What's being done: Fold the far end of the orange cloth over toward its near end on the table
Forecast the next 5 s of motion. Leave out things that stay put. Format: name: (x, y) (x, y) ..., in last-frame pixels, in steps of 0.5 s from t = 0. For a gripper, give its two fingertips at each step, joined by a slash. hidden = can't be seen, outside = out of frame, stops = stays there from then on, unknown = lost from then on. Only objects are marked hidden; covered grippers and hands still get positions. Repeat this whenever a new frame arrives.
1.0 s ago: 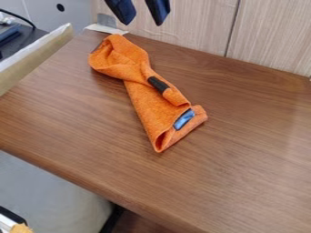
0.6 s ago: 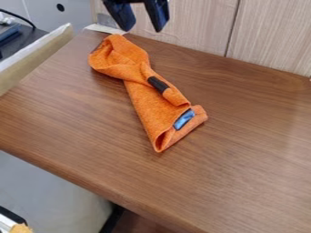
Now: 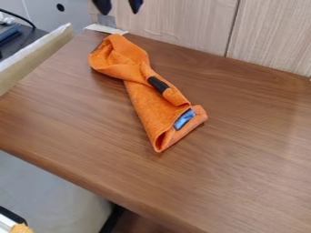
orange cloth: (147, 91) (147, 91) (147, 91) (143, 90) (144, 89) (151, 90) (159, 91) (171, 112) (176, 120) (176, 120) (174, 117)
black robot gripper: (105, 14)/(136, 13) (91, 38)/(119, 37) (83, 58)/(109, 58) (87, 58)/(101, 59) (99, 55)/(106, 57) (122, 47)/(130, 51) (145, 39)/(154, 44) (157, 79)/(165, 84) (160, 99)/(171, 105) (156, 98)/(175, 107) (155, 84)/(183, 95)

